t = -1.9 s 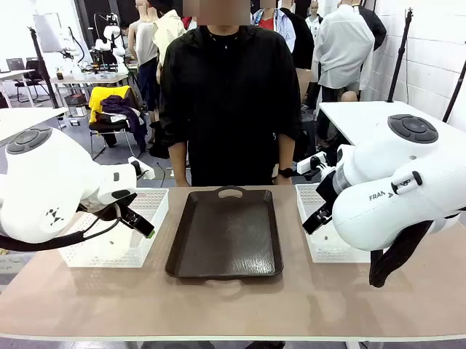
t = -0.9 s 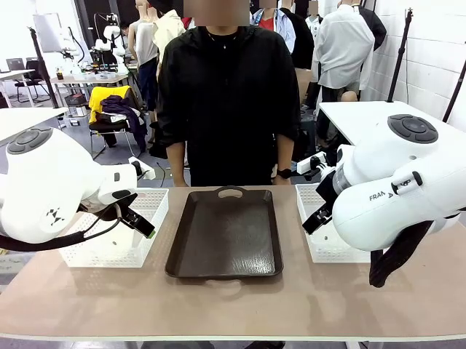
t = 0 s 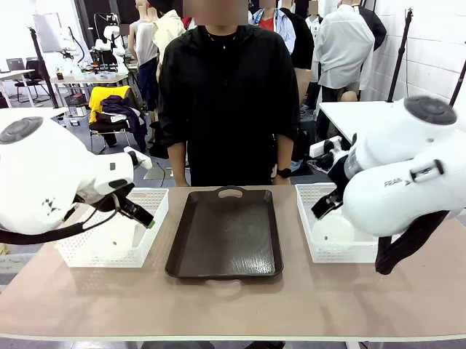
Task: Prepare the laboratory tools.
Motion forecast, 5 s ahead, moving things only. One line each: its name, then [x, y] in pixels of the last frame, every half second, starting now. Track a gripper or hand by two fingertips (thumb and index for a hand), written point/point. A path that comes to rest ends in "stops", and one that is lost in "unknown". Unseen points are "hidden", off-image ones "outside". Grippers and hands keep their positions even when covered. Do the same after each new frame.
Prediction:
hand on the left: [189, 195]/[184, 206] [189, 195]/[184, 206] [189, 195]/[184, 206] [189, 195]/[184, 206] [189, 195]/[184, 206] [189, 195]/[185, 206] [190, 195]/[185, 206] [192, 196]/[188, 207] [199, 195]/[195, 206] [200, 195]/[196, 205] [193, 194]/[188, 205]
hand on the right: [272, 195]/[276, 206] [272, 195]/[276, 206] [272, 195]/[276, 206] [272, 194]/[276, 205] [272, 194]/[276, 205] [274, 173]/[279, 178] [276, 151]/[282, 150] [281, 148]/[296, 150] [288, 162]/[313, 174] [288, 162]/[313, 174] [284, 161]/[310, 174]
robot's left gripper: [152, 225]/[128, 212] [134, 187]/[112, 189] [102, 168]/[88, 179] [70, 166]/[64, 184] [49, 186]/[44, 205] [52, 182]/[47, 201] [58, 175]/[54, 195] stops
robot's right gripper: [345, 201]/[317, 216] [386, 184]/[355, 190] [430, 184]/[409, 178] [447, 201]/[433, 191] [446, 215]/[435, 203] stops

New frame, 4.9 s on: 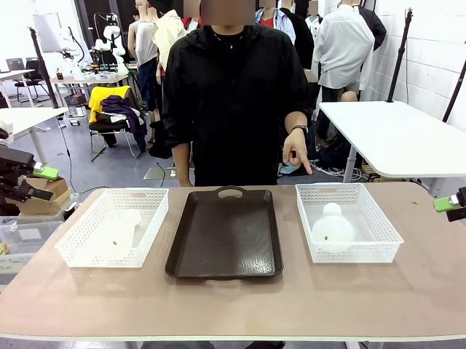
robot's right gripper: [447, 218]/[435, 207] [447, 218]/[434, 207] [412, 170]/[385, 158] [371, 165]/[339, 154] [361, 184]/[329, 173] [356, 202]/[326, 192] [351, 211]/[321, 203] [354, 213]/[323, 207] [351, 215]/[320, 211] [351, 215]/[321, 212] [346, 218]/[324, 216]

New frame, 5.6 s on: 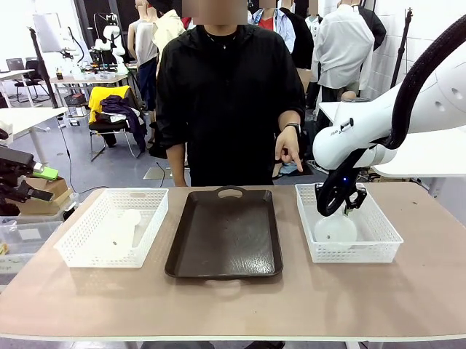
translucent white conical flask: [336, 228] [336, 228] [336, 228] [336, 228] [336, 228] [336, 228] [336, 228] [343, 212] [342, 196] [302, 185] [261, 193]
hand on the right: [277, 159]/[301, 172] [277, 158]/[302, 170] [277, 159]/[301, 171] [235, 171]/[240, 188] [235, 169]/[241, 186] [235, 166]/[241, 184] [235, 164]/[242, 182] [236, 164]/[243, 182] stops
robot's right gripper: [344, 219]/[327, 216] [345, 219]/[327, 216] [345, 219]/[327, 216] [345, 219]/[327, 216] [345, 219]/[327, 216] [345, 219]/[327, 216] [345, 219]/[327, 216] [352, 207]/[334, 206] [354, 178]/[334, 178] [305, 166]/[286, 168] [263, 175]/[246, 178]

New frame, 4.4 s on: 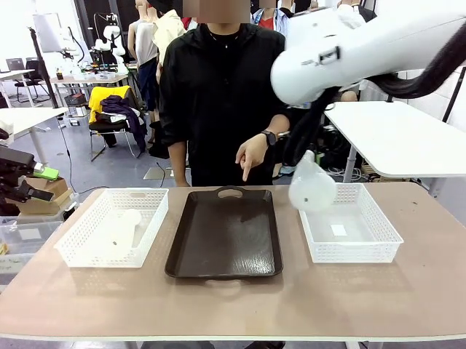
translucent white conical flask: [312, 184] [264, 190] [248, 204] [238, 215] stops
hand on the left: [189, 192]/[185, 203] [191, 192]/[186, 203] [192, 192]/[187, 203] [193, 192]/[189, 203] [200, 194]/[195, 204] [202, 194]/[198, 205] [195, 192]/[191, 203] stops
hand on the right: [237, 163]/[245, 181] [238, 163]/[245, 180] [239, 163]/[246, 180] [240, 163]/[247, 180] [244, 162]/[251, 179] [245, 161]/[252, 179] [239, 161]/[247, 179] [237, 161]/[245, 179] [237, 161]/[244, 179] [239, 162]/[247, 178] [254, 165]/[265, 176]
robot's right gripper: [316, 166]/[296, 168] [270, 172]/[252, 175] [247, 188]/[230, 191] [240, 200]/[224, 203] stops

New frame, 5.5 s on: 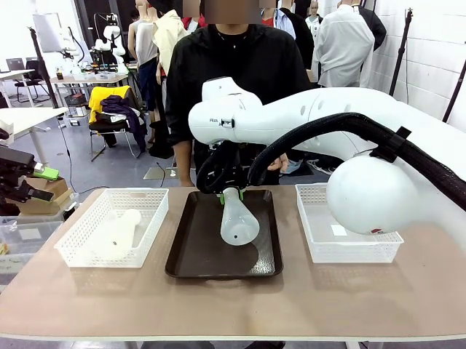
translucent white conical flask: [239, 219] [239, 219] [239, 219] [236, 210] [236, 193] [239, 189] [241, 190] [229, 184] [217, 170] [217, 169] [220, 181]
hand on the right: [268, 169]/[282, 173] [276, 185]/[284, 194] [279, 195]/[283, 206] [275, 195]/[279, 206] [274, 195]/[277, 206] stops
robot's right gripper: [240, 200]/[224, 203] [240, 200]/[224, 203] [240, 200]/[224, 203] [237, 192]/[220, 196] [233, 169]/[217, 173] [235, 163]/[220, 168] [232, 162]/[218, 169] [223, 159]/[210, 167] [194, 140]/[186, 151] [212, 142]/[207, 153] [215, 156]/[211, 167]

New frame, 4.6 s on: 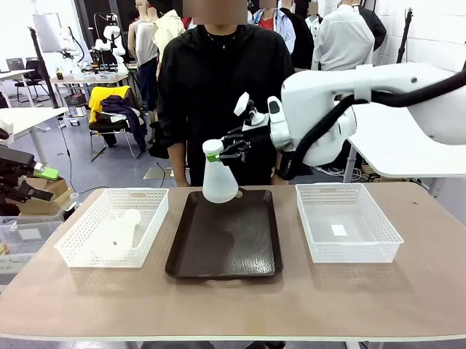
translucent white conical flask: [218, 173] [220, 183] [222, 188] [225, 193] [226, 198] [226, 200] stops
hand on the left: [189, 193]/[184, 204] [189, 193]/[185, 204] [189, 193]/[185, 204] [189, 193]/[185, 204] [189, 193]/[185, 204] [191, 193]/[186, 204] [191, 193]/[187, 204] [191, 193]/[187, 204] [191, 193]/[187, 204] [191, 193]/[187, 204] [187, 180]/[170, 190]
hand on the right: [271, 195]/[275, 206] [271, 195]/[275, 206] [272, 195]/[275, 206] [272, 195]/[275, 206] [272, 195]/[276, 206] [273, 195]/[277, 206] [273, 195]/[277, 206] [273, 195]/[277, 206] [273, 195]/[277, 206] [274, 195]/[277, 206] [280, 196]/[284, 207]
robot's right gripper: [212, 147]/[208, 158] [216, 157]/[212, 167] [219, 162]/[215, 171] [219, 167]/[215, 176] [221, 173]/[217, 182] [221, 175]/[217, 184] [225, 176]/[219, 189] [232, 179]/[226, 192] stops

